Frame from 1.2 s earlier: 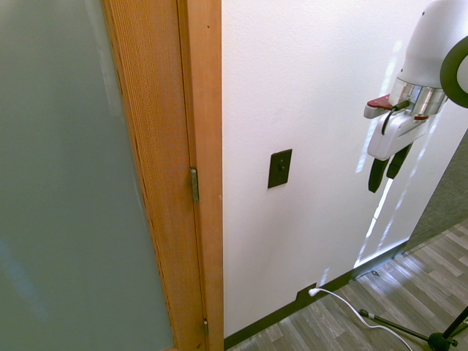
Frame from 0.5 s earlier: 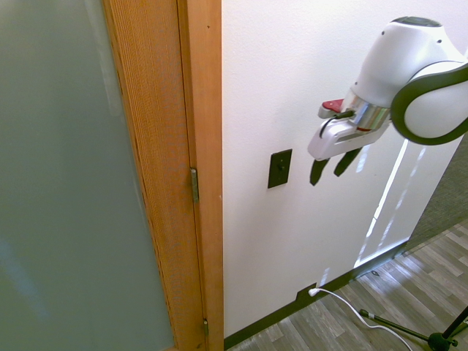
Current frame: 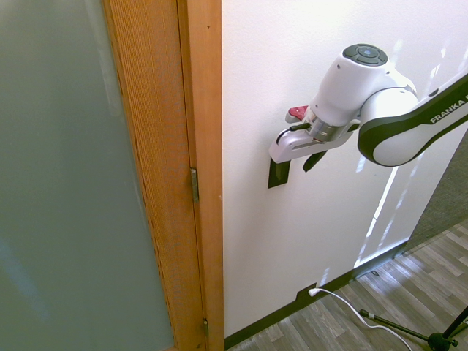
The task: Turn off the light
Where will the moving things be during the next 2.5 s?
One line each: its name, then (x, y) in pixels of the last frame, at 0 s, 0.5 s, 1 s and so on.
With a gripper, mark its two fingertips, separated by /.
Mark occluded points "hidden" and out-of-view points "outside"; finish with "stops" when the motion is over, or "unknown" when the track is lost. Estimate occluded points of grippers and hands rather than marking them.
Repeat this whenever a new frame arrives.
robot gripper: (279, 179)/(305, 171) (276, 173)/(295, 167) (279, 169)/(285, 166) (281, 170)/(284, 168) (282, 174)/(285, 172) (278, 179)/(283, 176)

